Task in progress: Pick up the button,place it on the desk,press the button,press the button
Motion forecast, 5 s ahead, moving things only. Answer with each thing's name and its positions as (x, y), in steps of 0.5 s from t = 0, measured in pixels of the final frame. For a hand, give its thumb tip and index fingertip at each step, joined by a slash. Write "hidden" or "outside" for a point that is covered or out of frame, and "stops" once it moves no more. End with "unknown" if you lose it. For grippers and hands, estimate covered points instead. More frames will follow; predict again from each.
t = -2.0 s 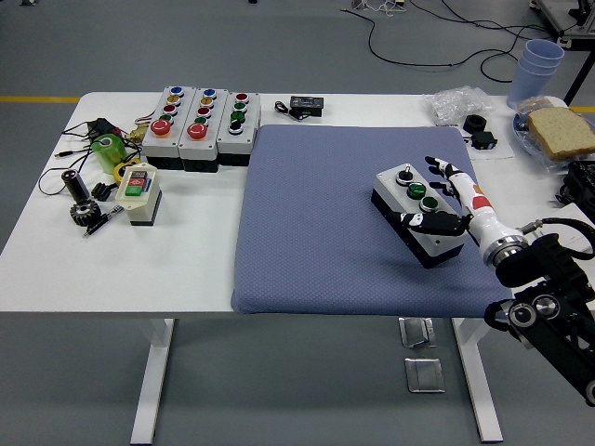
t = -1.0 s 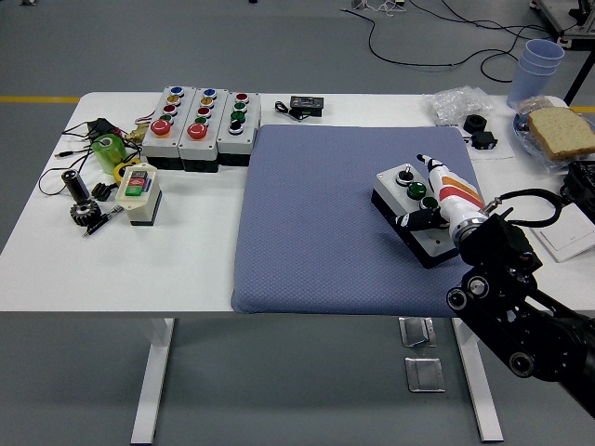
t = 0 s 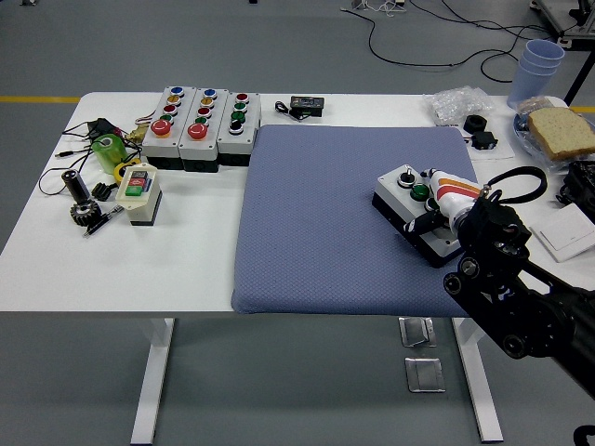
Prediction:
grey four-button control box: (422, 215) (425, 215) (423, 208) (392, 208) (372, 233) (367, 244) stops
five-fingered robot hand: (405, 230)/(422, 174) (412, 233)/(431, 181) (414, 227)/(426, 174) (391, 234)/(385, 174) (376, 259)/(356, 202) (372, 269)/(346, 214) (374, 271)/(349, 216) (376, 269)/(342, 215) (380, 256)/(339, 194) (398, 210)/(376, 131) (415, 231)/(395, 197)

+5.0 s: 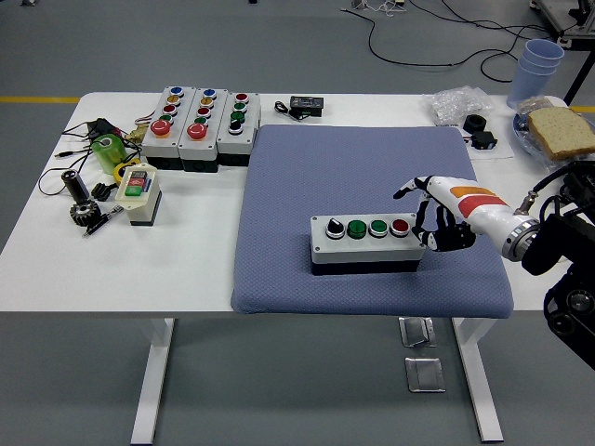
five-fingered robot hand: (415, 231)/(395, 197) (416, 244)/(397, 222) (416, 249)/(400, 226) (417, 242)/(402, 225) (412, 228)/(395, 217) (394, 234)/(378, 225) (394, 245)/(377, 231) (411, 190)/(398, 174) (430, 146)/(443, 115) (505, 157)/(495, 130) (524, 176)/(499, 150)

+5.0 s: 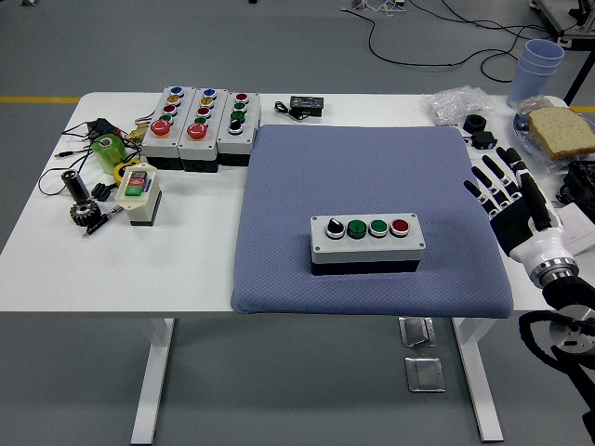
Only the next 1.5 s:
five-fingered robot hand: (524, 176)/(499, 150) (511, 182)/(487, 158) (510, 187)/(486, 163) (513, 183)/(490, 158)

